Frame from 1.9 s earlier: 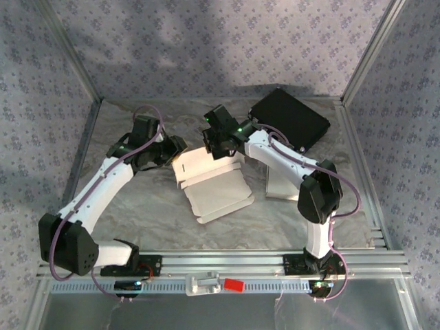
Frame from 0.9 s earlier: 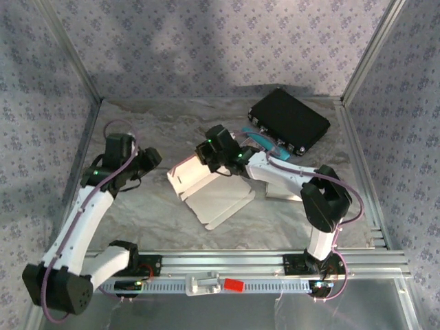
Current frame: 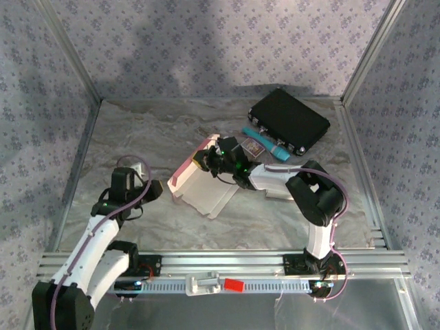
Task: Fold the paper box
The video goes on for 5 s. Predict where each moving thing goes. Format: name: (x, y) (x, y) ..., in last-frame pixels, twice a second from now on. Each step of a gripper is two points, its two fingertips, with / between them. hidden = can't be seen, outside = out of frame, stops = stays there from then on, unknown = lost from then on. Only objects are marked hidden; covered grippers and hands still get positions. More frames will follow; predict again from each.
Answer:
pink and white paper box: (208, 178) (210, 177) (215, 175) (216, 175) (218, 175) (219, 175) (216, 171) stops
robot's left gripper: (155, 188)/(160, 186) (168, 191)/(174, 190) (171, 190)/(178, 191) (178, 187)/(185, 189) (181, 183)/(187, 184) (182, 181)/(188, 183) (173, 179)/(182, 181) (175, 186)/(180, 188) (181, 187)/(187, 189) (186, 185)/(190, 187) (185, 180)/(189, 182)
robot's right gripper: (193, 158)/(193, 158) (194, 157)/(194, 157) (197, 155)/(197, 155) (196, 154)/(196, 154) (196, 153)/(196, 153) (196, 152)/(196, 153) (198, 148)/(198, 148) (203, 151)/(203, 151) (202, 151)/(202, 152) (201, 151)/(201, 151) (199, 148)/(199, 148)

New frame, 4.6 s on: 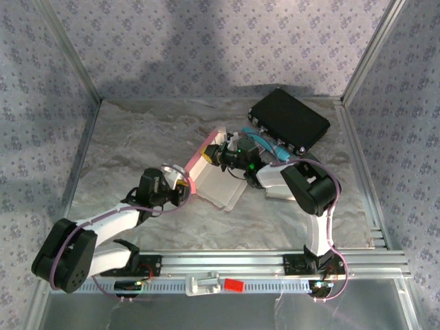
pink and white paper box: (221, 171) (219, 170) (217, 169) (216, 168) (214, 168) (215, 171) (216, 172) (216, 173) (217, 174) (217, 172) (212, 162)
robot's left gripper: (186, 185)/(191, 187) (184, 180)/(189, 182) (182, 179)/(186, 181) (182, 179)/(187, 181) (183, 176)/(188, 178) (181, 174)/(186, 174) (182, 170)/(182, 170) (183, 168)/(183, 168) (182, 169)/(182, 169) (181, 167)/(181, 167) (176, 157)/(176, 157)
robot's right gripper: (201, 151)/(201, 151) (198, 147)/(198, 148) (198, 148)/(198, 148) (197, 148)/(197, 148) (197, 148)/(197, 148) (200, 148)/(200, 149) (200, 147)/(200, 147) (201, 147)/(201, 147) (201, 148)/(201, 148) (204, 146)/(206, 156) (223, 119)/(231, 130)

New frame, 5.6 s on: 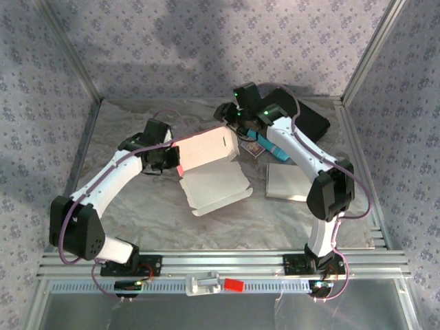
pink and white paper box: (213, 170) (214, 168) (218, 161) (225, 152) (226, 155) (226, 157) (226, 162) (226, 170) (227, 177) (224, 187) (222, 197)
robot's left gripper: (176, 162)/(176, 162) (177, 160)/(177, 160) (180, 148)/(180, 148) (195, 132)/(195, 132) (198, 136)/(198, 136) (200, 137)/(200, 137) (200, 139)/(200, 139) (200, 145)/(200, 145) (195, 161)/(195, 161) (192, 179)/(192, 179) (191, 181)/(191, 181)
robot's right gripper: (218, 117)/(229, 126) (216, 118)/(228, 124) (231, 111)/(242, 116) (276, 123)/(282, 125) (260, 127)/(264, 125) (253, 131)/(257, 128) (250, 133)/(255, 131) (249, 137)/(256, 133) (245, 149)/(247, 149) (235, 162)/(238, 161) (237, 169)/(242, 168)

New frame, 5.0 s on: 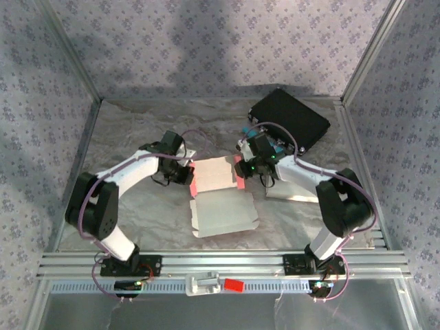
pink and white paper box: (222, 197) (218, 192) (221, 187) (224, 184) (225, 181) (226, 184) (226, 190) (228, 188) (231, 185) (228, 186) (226, 187)
robot's left gripper: (191, 181)/(191, 181) (192, 174)/(192, 174) (194, 171)/(194, 171) (194, 171)/(194, 171) (193, 172)/(193, 172) (194, 166)/(194, 166) (196, 177)/(196, 177) stops
robot's right gripper: (237, 170)/(242, 168) (240, 178)/(247, 174) (242, 173)/(250, 169) (243, 165)/(246, 163) (242, 159)/(243, 159) (244, 154)/(244, 154) (245, 169)/(245, 169) (244, 167)/(247, 167) (246, 163)/(246, 163) (247, 169)/(247, 169) (248, 172)/(248, 172)

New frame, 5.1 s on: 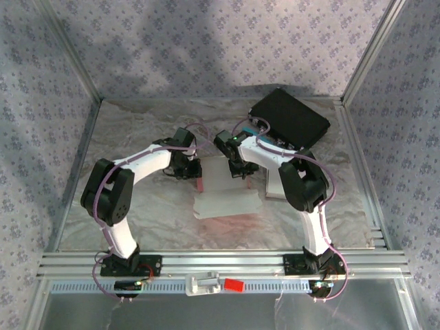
pink and white paper box: (226, 188) (226, 188) (224, 189) (221, 191) (219, 191) (219, 191) (218, 191) (216, 191) stops
robot's left gripper: (197, 177)/(199, 176) (197, 177)/(199, 177) (198, 177)/(198, 177) (195, 178)/(195, 178) (194, 176)/(196, 176) (194, 177)/(195, 177) (190, 179)/(190, 179) (188, 179)/(190, 179) (187, 175)/(190, 174) (187, 178)/(187, 178) (187, 172)/(192, 171)
robot's right gripper: (248, 172)/(248, 172) (247, 172)/(247, 172) (248, 174)/(248, 174) (245, 177)/(245, 177) (245, 177)/(245, 177) (245, 178)/(245, 178) (242, 177)/(242, 177) stops

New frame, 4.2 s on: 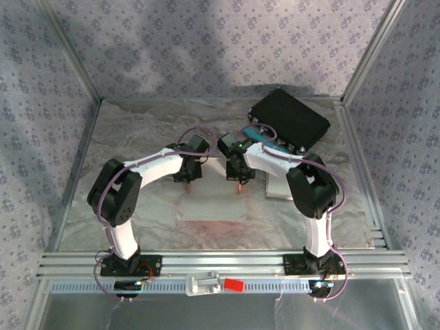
pink and white paper box: (213, 190) (213, 190) (213, 190) (213, 190) (214, 190) (215, 189) (216, 186) (217, 182) (212, 175) (213, 171) (218, 169)
robot's left gripper: (188, 176)/(188, 176) (187, 177)/(188, 177) (186, 168)/(192, 166) (186, 174)/(190, 173) (187, 175)/(188, 175) (184, 175)/(190, 174) (186, 170)/(196, 168) (169, 155)/(179, 151) (165, 197)/(171, 194) (182, 186)/(186, 181) (185, 175)/(189, 169)
robot's right gripper: (240, 178)/(240, 178) (240, 178)/(240, 178) (240, 178)/(240, 178) (240, 178)/(240, 178) (239, 178)/(240, 178) (240, 178)/(240, 178) (240, 178)/(241, 178) (245, 181)/(245, 181) (242, 185)/(242, 185) (228, 178)/(240, 186) (217, 158)/(229, 159)

